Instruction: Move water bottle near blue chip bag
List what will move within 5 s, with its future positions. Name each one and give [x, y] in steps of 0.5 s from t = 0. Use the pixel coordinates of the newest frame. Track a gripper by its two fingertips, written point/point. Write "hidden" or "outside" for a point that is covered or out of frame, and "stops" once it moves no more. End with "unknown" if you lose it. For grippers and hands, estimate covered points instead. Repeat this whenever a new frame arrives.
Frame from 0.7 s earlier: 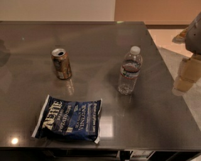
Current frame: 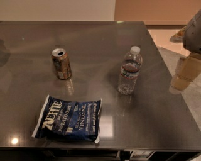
clear plastic water bottle: [130, 71] [130, 71] [130, 71] [130, 71] [130, 71] [128, 70] [127, 68] [117, 69] [106, 70] [99, 72] [97, 74]
robot gripper: [173, 91]/[171, 40] [165, 89]/[165, 40] [153, 88]/[157, 42] [142, 86]/[149, 45] [133, 83]/[142, 45] [129, 75]/[136, 49] [125, 68]/[131, 54] [115, 69]/[120, 55] [104, 71]/[108, 55] [96, 72]/[100, 57] [95, 75]/[99, 59]

